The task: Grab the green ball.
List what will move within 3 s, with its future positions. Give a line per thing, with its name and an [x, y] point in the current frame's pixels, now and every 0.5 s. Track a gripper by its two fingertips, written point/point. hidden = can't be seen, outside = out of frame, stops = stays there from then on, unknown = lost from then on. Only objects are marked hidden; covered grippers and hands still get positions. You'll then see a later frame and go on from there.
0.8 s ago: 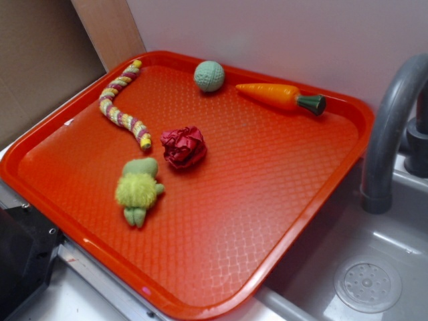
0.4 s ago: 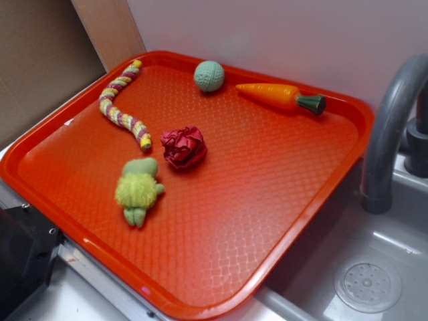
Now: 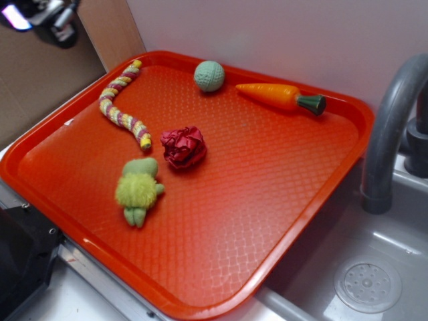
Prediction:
robot's right gripper: [34, 25]/[71, 35] [121, 36]/[147, 44] [164, 62]/[189, 74] [166, 61]/[191, 73] [181, 68]/[206, 82] [202, 76]/[225, 91] [200, 77]/[217, 87]

